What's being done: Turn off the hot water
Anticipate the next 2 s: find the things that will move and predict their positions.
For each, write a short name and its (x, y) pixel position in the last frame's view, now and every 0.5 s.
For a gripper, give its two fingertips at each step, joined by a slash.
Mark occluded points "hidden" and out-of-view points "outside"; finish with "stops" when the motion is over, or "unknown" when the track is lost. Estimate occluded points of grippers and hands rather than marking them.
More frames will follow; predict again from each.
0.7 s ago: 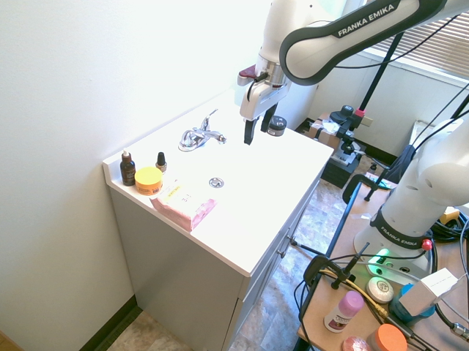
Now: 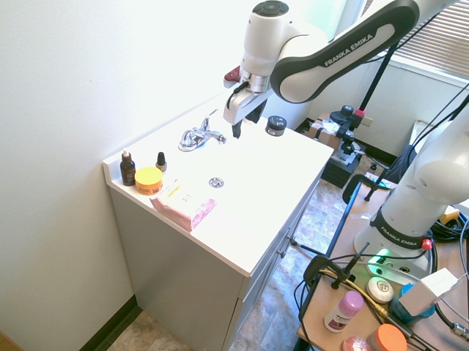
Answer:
robot gripper: (237, 137)/(254, 123) (210, 138)/(230, 121) (201, 137)/(222, 120) (189, 140)/(210, 125) (191, 140)/(212, 126)

